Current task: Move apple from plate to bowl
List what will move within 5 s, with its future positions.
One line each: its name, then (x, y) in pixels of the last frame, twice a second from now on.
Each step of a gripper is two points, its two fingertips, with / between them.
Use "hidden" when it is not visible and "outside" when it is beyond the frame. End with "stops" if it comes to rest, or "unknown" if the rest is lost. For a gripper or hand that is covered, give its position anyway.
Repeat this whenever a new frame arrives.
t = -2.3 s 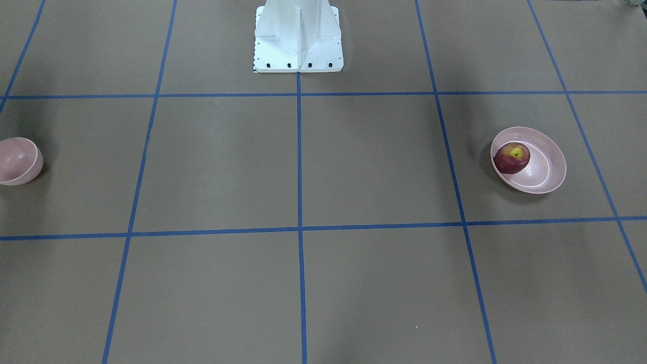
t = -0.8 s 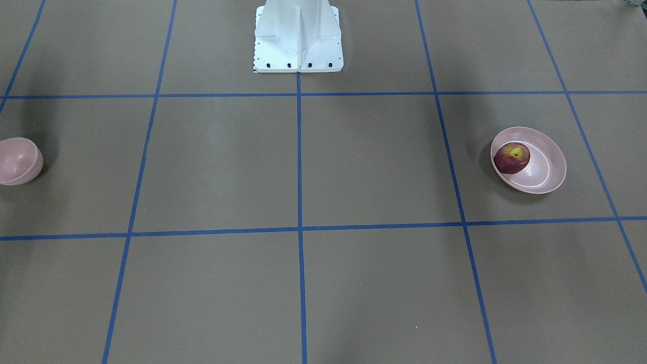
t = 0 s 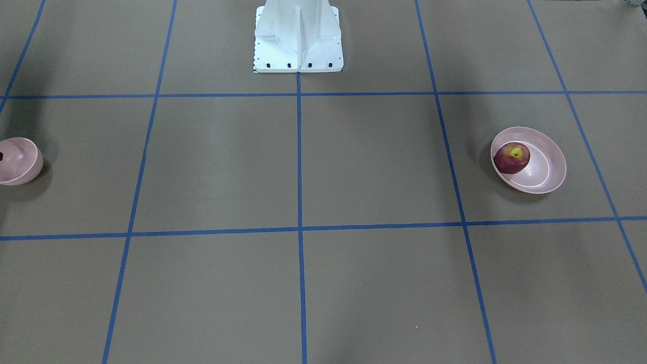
small pink bowl: (17, 162) (48, 173) (79, 184) (113, 194) (212, 182) (297, 173) (299, 172) stops
robot's left gripper: outside outside outside outside outside outside outside outside outside outside/(641, 138) (597, 153)/(561, 148)
robot's right gripper: (2, 160)/outside (2, 167)/outside (12, 174)/(11, 174) (95, 202)/(93, 202) (231, 195)/(230, 195) (277, 175)/(276, 175) (289, 173)/(275, 173) (250, 193)/(212, 193) (44, 217)/outside outside outside

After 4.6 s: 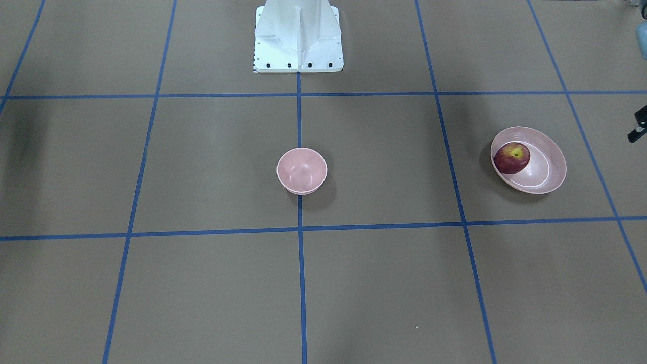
red apple: (512, 158) (512, 158) (512, 158) (512, 158) (512, 158) (512, 158) (492, 157) (459, 155) (426, 153) (355, 160) (316, 164)
robot's left gripper: outside/(629, 140) (584, 153)/(548, 149) (540, 152)/(505, 149) (532, 152)/(498, 149) (530, 159)/(497, 156) (526, 163)/(495, 161) (525, 162)/(496, 159) (516, 156)/(486, 153) (450, 155)/(419, 154) (370, 160)/(339, 162) (324, 167)/(293, 172)

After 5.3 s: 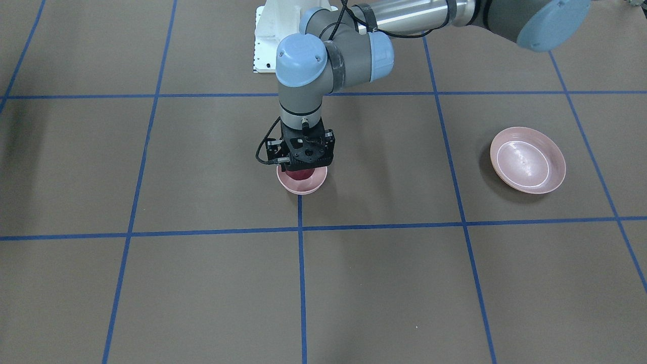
robot's left gripper: (317, 165)/(286, 170) (320, 170)/(290, 175) (320, 170)/(290, 175) (323, 168)/(288, 174) (375, 166)/(339, 165) (505, 177)/(466, 169) (633, 154)/(593, 147) outside outside stops

